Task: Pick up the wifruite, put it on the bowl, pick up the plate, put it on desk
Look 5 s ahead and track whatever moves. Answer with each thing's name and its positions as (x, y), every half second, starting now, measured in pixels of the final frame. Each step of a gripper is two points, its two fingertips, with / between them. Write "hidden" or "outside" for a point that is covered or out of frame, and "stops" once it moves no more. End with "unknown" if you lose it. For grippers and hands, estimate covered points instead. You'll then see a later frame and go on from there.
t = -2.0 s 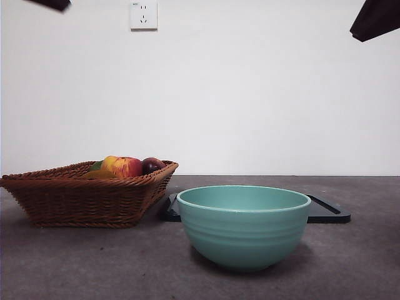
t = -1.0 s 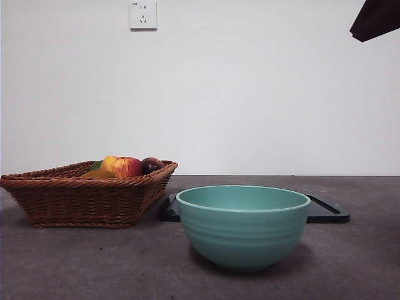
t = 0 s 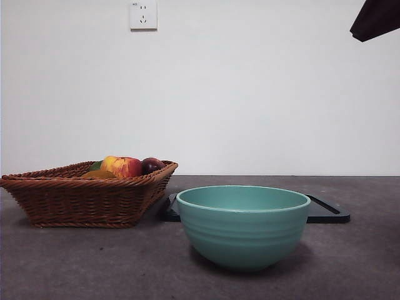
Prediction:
right black gripper: (358, 39)/(352, 33) (358, 39)/(352, 33) (358, 39)/(352, 33) (357, 35)/(352, 29) (356, 22)/(351, 17) outside outside outside outside outside outside

